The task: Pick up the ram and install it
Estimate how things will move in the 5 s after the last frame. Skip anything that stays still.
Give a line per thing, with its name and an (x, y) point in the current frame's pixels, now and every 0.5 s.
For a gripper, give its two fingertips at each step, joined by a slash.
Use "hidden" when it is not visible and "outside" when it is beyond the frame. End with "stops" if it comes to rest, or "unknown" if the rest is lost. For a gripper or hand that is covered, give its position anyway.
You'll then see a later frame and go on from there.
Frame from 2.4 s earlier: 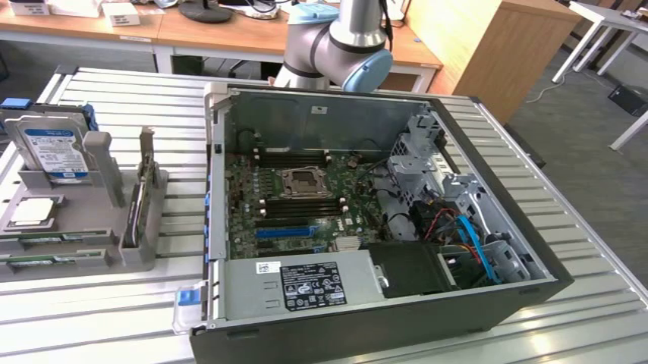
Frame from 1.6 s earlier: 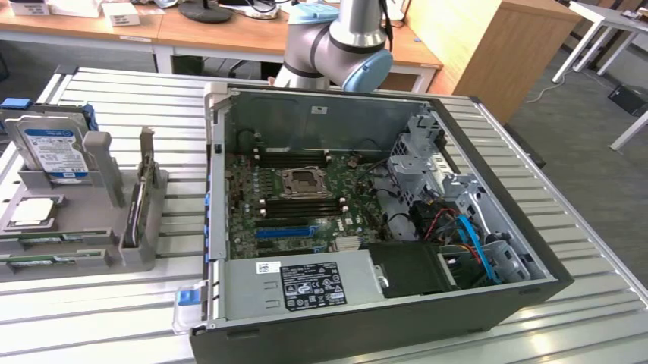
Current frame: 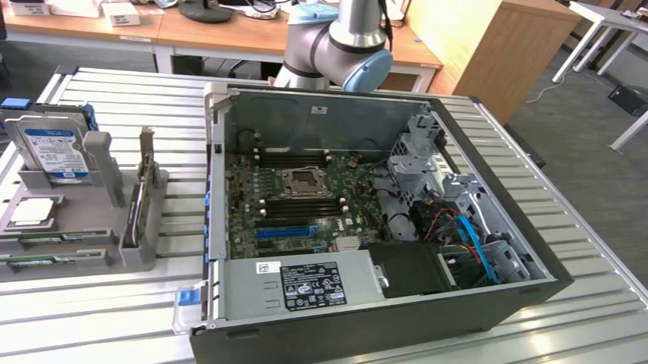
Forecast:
black two-finger gripper: outside outside outside (17, 110)/(4, 128) (21, 116)/(7, 134) (23, 122)/(11, 140) (26, 127)/(14, 146) (29, 134)/(18, 153) (32, 140)/(21, 159) (39, 152)/(28, 170) (43, 161)/(32, 179)

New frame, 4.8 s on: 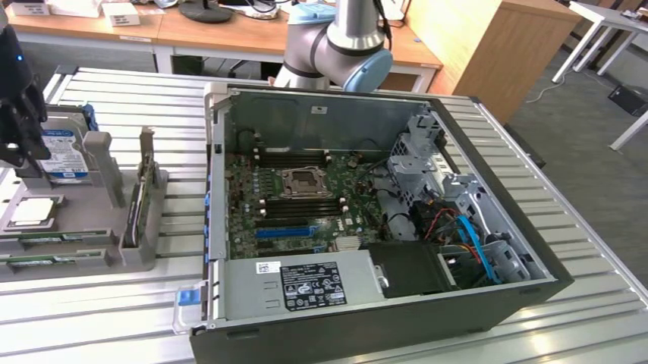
black two-finger gripper: (43, 159)/(31, 177) (44, 164)/(34, 181) (46, 169)/(36, 186) (48, 174)/(39, 191) (51, 178)/(42, 195) (51, 180)/(42, 197) (52, 181)/(43, 198) (51, 182)/(42, 199) (50, 184)/(40, 201) (48, 187)/(39, 204) (47, 191)/(37, 208)

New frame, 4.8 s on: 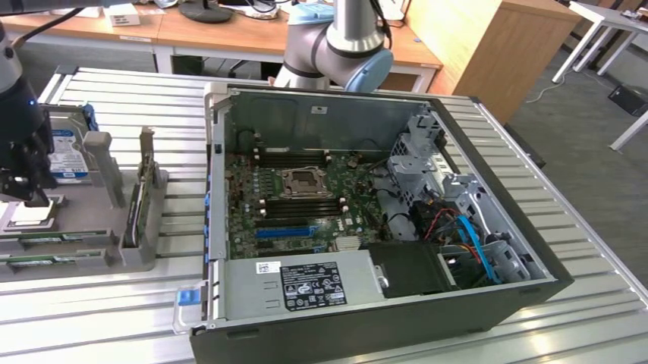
black two-finger gripper: (48, 189)/(37, 206) (46, 193)/(35, 211) (44, 197)/(33, 216) (42, 201)/(31, 221) (40, 205)/(29, 225) (38, 209)/(27, 230) (36, 213)/(25, 234) (36, 216)/(25, 237) (36, 218)/(25, 240) (37, 220)/(26, 242) (38, 223)/(27, 245)

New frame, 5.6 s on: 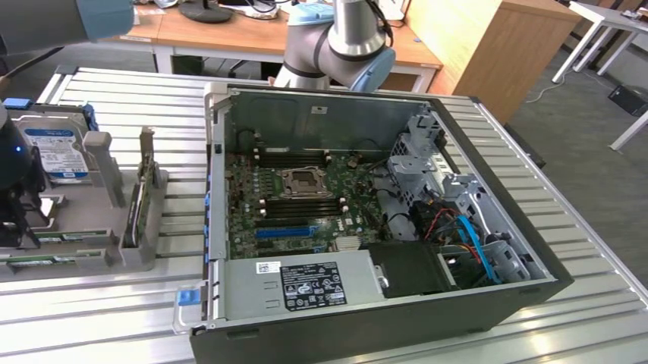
black two-finger gripper: (39, 226)/(29, 249) (40, 230)/(31, 251) (42, 232)/(33, 253) (43, 234)/(34, 255) (45, 236)/(35, 257) (46, 239)/(37, 260) (48, 241)/(39, 262) (49, 243)/(40, 263) (53, 243)/(44, 263) (57, 243)/(49, 263) (62, 243)/(54, 263)

